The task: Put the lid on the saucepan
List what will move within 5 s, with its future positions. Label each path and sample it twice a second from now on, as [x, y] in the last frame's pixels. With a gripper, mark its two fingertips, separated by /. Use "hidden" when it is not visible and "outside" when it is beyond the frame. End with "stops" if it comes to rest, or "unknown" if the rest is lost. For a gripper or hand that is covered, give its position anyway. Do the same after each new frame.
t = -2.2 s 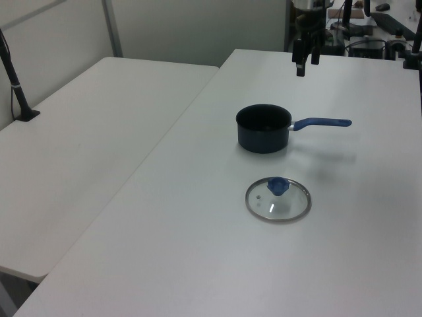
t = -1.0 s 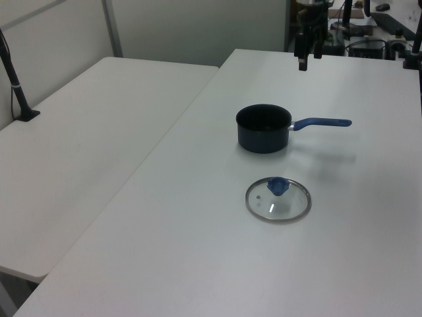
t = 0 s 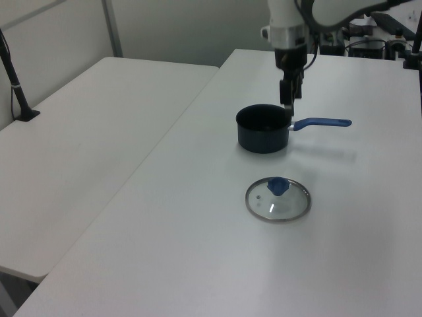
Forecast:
glass lid with blue knob: [278, 198] [278, 198] [275, 197] [272, 195] [272, 195] [272, 195] [275, 193] [281, 175] [279, 139] [277, 116] [279, 105]
gripper: [298, 100]/[290, 116] [294, 141]/[289, 161] [287, 175]/[282, 196] [279, 174]/[272, 196] [276, 175]/[270, 194] [275, 178]/[270, 194] [276, 179]/[272, 194] [284, 162]/[280, 177] [279, 118]/[273, 131] [283, 96]/[277, 107] [285, 89]/[278, 99]

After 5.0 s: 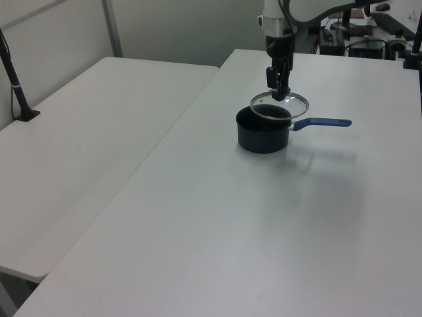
glass lid with blue knob: [280, 104] [268, 111] [265, 115] [262, 115] stops
gripper: [284, 89]/[277, 99] [273, 97]/[265, 107] [271, 101]/[263, 111] [267, 101]/[258, 110] [266, 102]/[257, 111] [266, 102]/[257, 111] [267, 100]/[258, 109] [267, 100]/[258, 110] [269, 93]/[255, 107] [286, 72]/[272, 85] [299, 65]/[285, 77]

